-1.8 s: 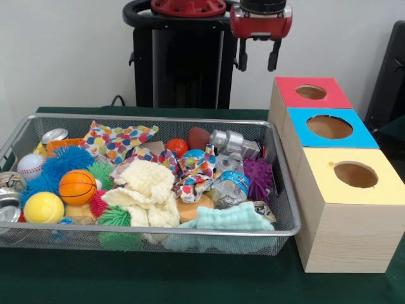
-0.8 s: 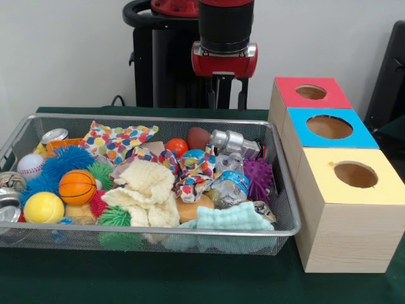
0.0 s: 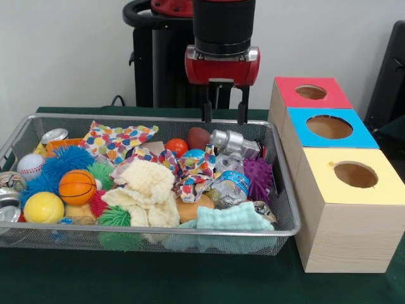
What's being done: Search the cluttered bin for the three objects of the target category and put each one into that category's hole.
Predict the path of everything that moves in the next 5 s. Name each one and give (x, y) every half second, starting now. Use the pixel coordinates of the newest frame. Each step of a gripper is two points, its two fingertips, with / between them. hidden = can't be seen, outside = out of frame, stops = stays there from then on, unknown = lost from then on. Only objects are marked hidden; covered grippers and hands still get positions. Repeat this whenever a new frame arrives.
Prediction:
green spiky ball: (120, 228) (120, 228) (120, 228) (120, 228) (120, 228) (120, 228) (121, 229) (122, 228) (126, 219) (135, 204) (144, 193)
cream cloth: (146, 197) (146, 197) (146, 197) (146, 197) (146, 197) (147, 197) (148, 197) (149, 196) (152, 193) (161, 189) (165, 186)
pink spiky ball: (103, 204) (103, 204) (103, 204) (103, 204) (103, 204) (102, 205) (102, 208) (104, 207) (107, 197) (118, 182) (126, 175)
gripper: (233, 122)/(207, 121) (222, 131)/(194, 130) (170, 160)/(141, 158) (101, 193)/(74, 189) (89, 196)/(63, 192) (99, 211)/(73, 208) (120, 236)/(95, 234) (116, 235)/(91, 233) (127, 206)/(103, 204) (146, 188)/(123, 185) (160, 176)/(138, 173)

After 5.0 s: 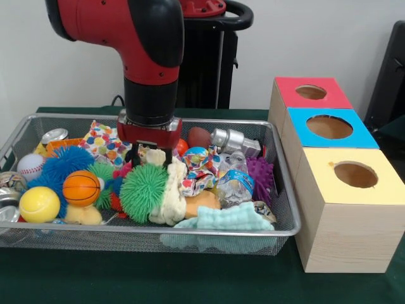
green spiky ball: (144, 193) (140, 196) (134, 219) (133, 224) stops
cream cloth: (165, 186) (165, 185) (155, 187) stops
pink spiky ball: (126, 175) (126, 174) (110, 202) (106, 208) stops
gripper: (160, 175)/(137, 172) (161, 161)/(138, 157) (160, 134)/(136, 130) (149, 158)/(122, 154) (135, 197)/(109, 194) (128, 215)/(103, 214) (124, 207)/(99, 206) (105, 206)/(79, 205) (90, 210)/(63, 209) (80, 205)/(55, 203) (89, 206)/(63, 206)

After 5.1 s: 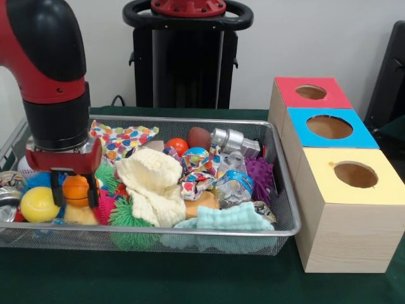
small orange basketball: (80, 189) (86, 188) (95, 163) (109, 153) (112, 153) (113, 153) (113, 153) (113, 153) (112, 153) (108, 158) (106, 160)
green spiky toy with eyes: (100, 181) (101, 183) (99, 184) (98, 183) (98, 182) (98, 182) (98, 182) (98, 182) (95, 182) (87, 181) (84, 181)
gripper: (88, 206)/(63, 206) (100, 212)/(75, 213) (102, 170)/(77, 169) (112, 111)/(88, 109) (116, 108)/(93, 106) (111, 145)/(87, 144) (108, 169)/(84, 167) (113, 180)/(91, 174) (99, 185)/(87, 172) (56, 194)/(53, 177) (51, 191)/(48, 173)

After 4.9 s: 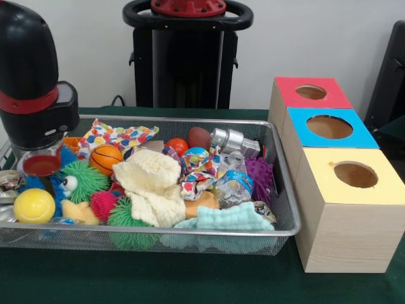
yellow tennis ball: (34, 206) (27, 206) (42, 206) (46, 206) stops
green spiky toy with eyes: (83, 181) (89, 182) (90, 183) (90, 183) (90, 183) (90, 183) (90, 183) (90, 184) (90, 185) (89, 188) (89, 191)
gripper: (49, 193)/(47, 175) (47, 189)/(43, 170) (33, 185)/(29, 165) (51, 187)/(45, 167) (55, 191)/(49, 171) (54, 192)/(49, 172) (65, 187)/(60, 168) (69, 190)/(64, 172) (72, 197)/(68, 178) (84, 209)/(78, 190) (85, 220)/(79, 202)

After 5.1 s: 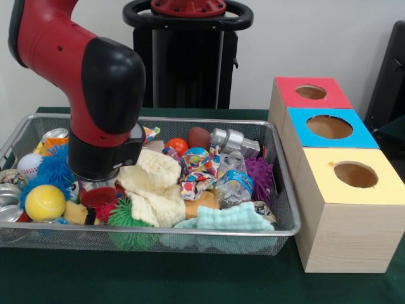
yellow plush duck: (82, 216) (82, 219) (83, 222) (83, 223) (83, 219) (74, 186) (71, 158) (102, 138) (168, 117) (214, 99) (244, 85)
yellow tennis ball: (46, 203) (47, 200) (49, 201) (46, 201) (46, 201) (62, 207) (71, 211) stops
pink spiky ball: (106, 208) (106, 209) (106, 209) (106, 210) (106, 209) (101, 213) (99, 215) stops
gripper: (85, 221)/(79, 203) (80, 231)/(74, 213) (76, 232)/(73, 221) (71, 230)/(71, 229) (74, 223)/(74, 223) (67, 190)/(67, 190) (57, 167)/(57, 167) (93, 146)/(92, 145) (162, 125)/(161, 125) (212, 108)/(212, 108) (240, 91)/(240, 91)

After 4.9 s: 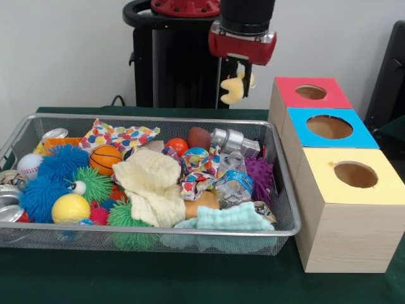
yellow plush duck: (237, 87) (268, 78) (284, 77) (292, 78) (294, 79) (294, 79) (295, 80) (296, 79) (298, 78) (301, 80) (306, 85)
gripper: (234, 94)/(234, 93) (266, 83)/(265, 83) (283, 78)/(282, 78) (292, 85)/(291, 85) (292, 84)/(291, 84) (292, 85)/(291, 84) (292, 85)/(291, 85) (292, 84)/(292, 84) (294, 83)/(294, 82) (298, 83)/(298, 82) (300, 90)/(300, 90)

